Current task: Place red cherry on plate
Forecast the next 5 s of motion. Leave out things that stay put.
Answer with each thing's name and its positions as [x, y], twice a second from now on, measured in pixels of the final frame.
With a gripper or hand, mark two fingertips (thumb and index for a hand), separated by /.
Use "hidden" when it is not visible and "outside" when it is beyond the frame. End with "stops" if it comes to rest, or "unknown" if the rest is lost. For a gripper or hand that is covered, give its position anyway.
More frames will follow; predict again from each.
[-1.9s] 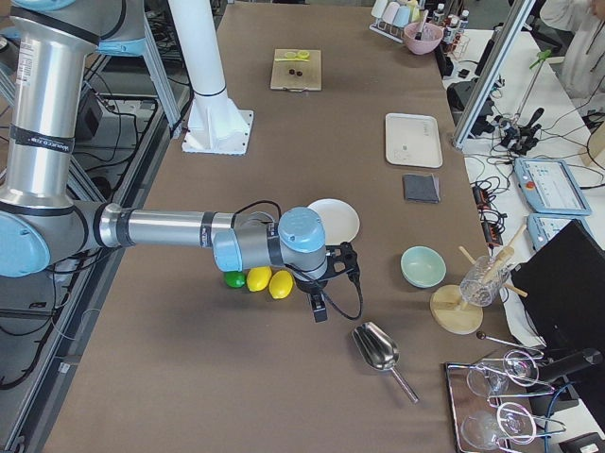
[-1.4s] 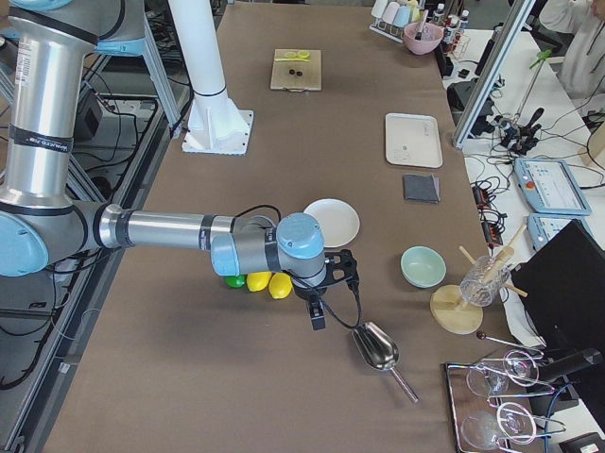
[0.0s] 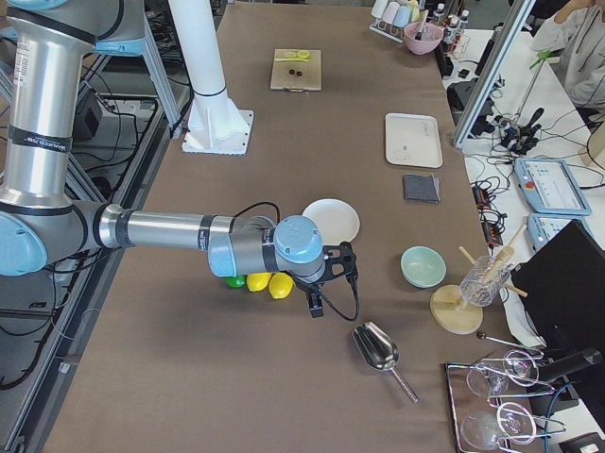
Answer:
round white plate: [330, 223] [330, 223] [330, 223] [330, 223] [330, 223] [330, 223] [330, 223] [329, 222] [328, 219] [322, 188] [315, 156]
robot's left gripper: outside outside outside [345, 4]/[340, 11] [343, 14]/[338, 19] [338, 21]/[334, 26] [334, 30]/[330, 36] [334, 33]/[330, 39] [333, 34]/[330, 40] [325, 43]/[323, 49] [314, 54]/[310, 63]
robot's right gripper: [313, 272]/[319, 306] [314, 270]/[319, 303] [315, 266]/[322, 299] [318, 274]/[329, 305] [329, 254]/[339, 283] [342, 238]/[350, 264] [338, 234]/[345, 258] [333, 241]/[339, 259] [335, 243]/[336, 246] [335, 208]/[335, 209] [320, 170]/[320, 171]

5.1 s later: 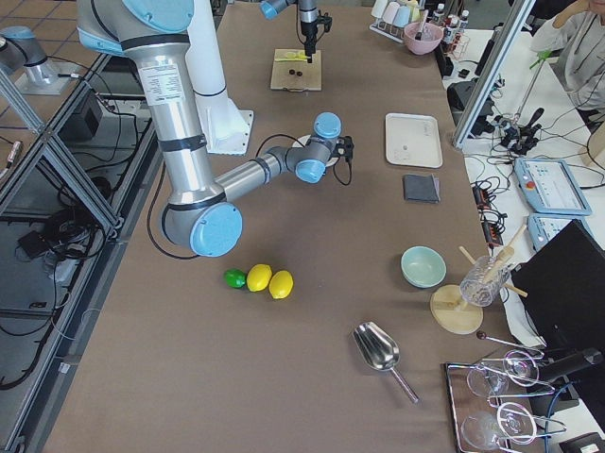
round white plate: [314, 152] [311, 144] [309, 137] [307, 131] stops
dark red cherry: [292, 72] [292, 72] [292, 72] [293, 75] [297, 86] [301, 98] [303, 110] [303, 123] [301, 128] [300, 133] [300, 133]
dark red cherry: [300, 74] [300, 74] [300, 74] [301, 77] [305, 88] [309, 99] [312, 111] [312, 124] [310, 130] [309, 136] [309, 136]
person's hand: outside outside outside [598, 40]/[603, 46] [598, 36]/[603, 41] [598, 32]/[603, 37] [598, 28]/[603, 33] [598, 27]/[603, 32] [598, 26]/[603, 31] [598, 26]/[603, 30] [586, 12]/[590, 10]
robot's left gripper: [312, 54]/[309, 63] [304, 57]/[300, 66] [299, 63]/[297, 69] [296, 68]/[296, 68] [299, 70]/[299, 70] [307, 81]/[307, 81] [307, 107]/[307, 108] [305, 121]/[305, 121] [303, 122]/[303, 123] [308, 113]/[306, 119] [339, 73]/[333, 83]
robot's right gripper: [317, 167]/[317, 168] [307, 152]/[307, 153] [305, 148]/[305, 149] [306, 147]/[305, 149] [313, 135]/[311, 150] [331, 141]/[330, 163] [333, 176]/[334, 200] [330, 190]/[332, 215] [333, 189]/[334, 215] [336, 188]/[338, 214] [346, 201]/[349, 228]

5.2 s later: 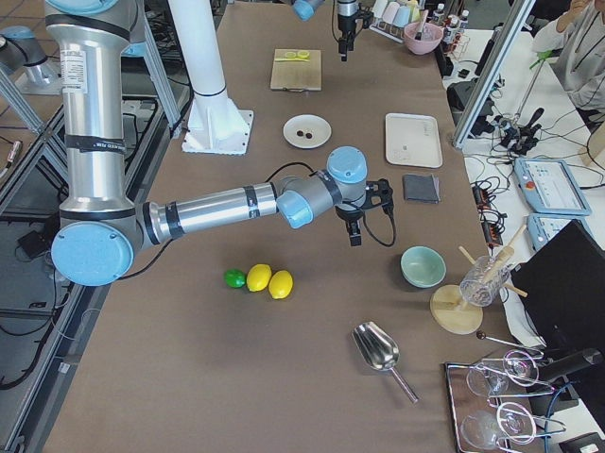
robot's left gripper: [349, 54]/[342, 64] [355, 3]/[348, 11] outside outside outside outside outside stops
robot's right gripper: [349, 212]/[354, 239] [345, 245]/[354, 274] [339, 265]/[348, 297] [339, 267]/[348, 299] [341, 265]/[350, 297] [342, 263]/[351, 296] [340, 265]/[349, 297] [338, 265]/[347, 298] stops

